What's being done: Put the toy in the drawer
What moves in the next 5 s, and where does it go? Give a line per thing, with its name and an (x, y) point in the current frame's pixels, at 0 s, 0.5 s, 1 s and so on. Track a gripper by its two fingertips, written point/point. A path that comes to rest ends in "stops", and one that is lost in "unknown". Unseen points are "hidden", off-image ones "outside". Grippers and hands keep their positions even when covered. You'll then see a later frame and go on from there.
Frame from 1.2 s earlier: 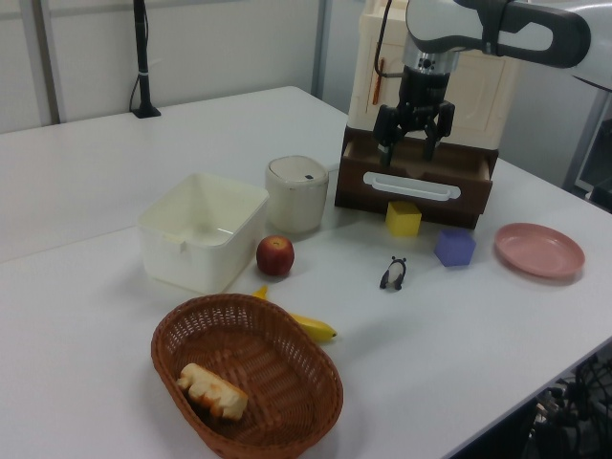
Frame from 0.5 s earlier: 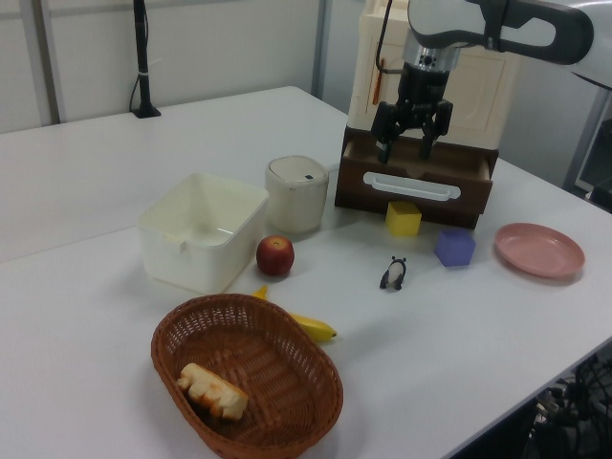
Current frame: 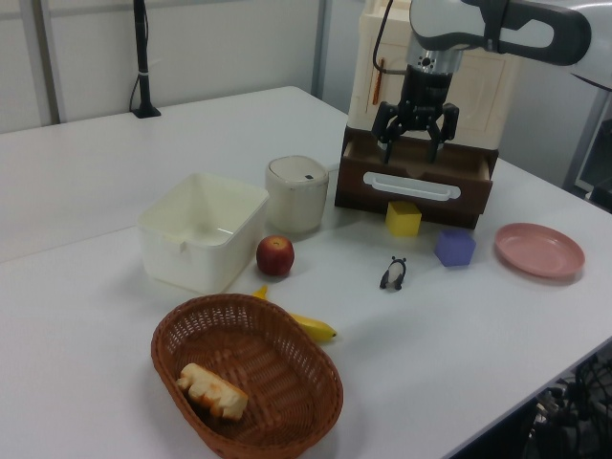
black and white panda toy: (394, 273) (394, 273) (394, 273) (394, 273) (394, 273) (394, 273) (394, 273) (394, 273) (387, 257) (376, 232) (349, 189)
gripper: (427, 160)/(385, 161) (424, 183)/(380, 180) (418, 226)/(375, 222) (411, 252)/(369, 250) (413, 257)/(371, 255) (412, 264)/(371, 262) (414, 267)/(374, 266) (408, 270)/(378, 269) (401, 271)/(384, 271) (388, 231)/(371, 230) (355, 191)/(339, 189)

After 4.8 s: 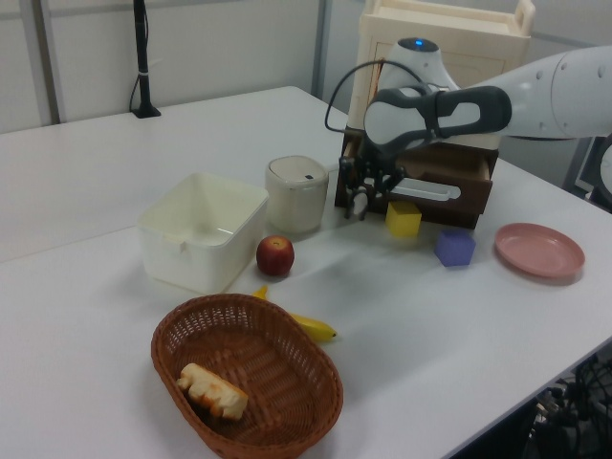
black and white panda toy: (359, 204) (346, 172) (382, 136) (419, 144) (420, 161) (415, 170) stops
gripper: (369, 203)/(353, 202) (352, 173)/(336, 169) (392, 135)/(376, 129) (427, 144)/(411, 139) (428, 160)/(413, 156) (428, 167)/(409, 163) (422, 163)/(400, 157) (382, 130)/(359, 123) (373, 145)/(335, 146) (406, 139)/(367, 147) (420, 147)/(381, 153)

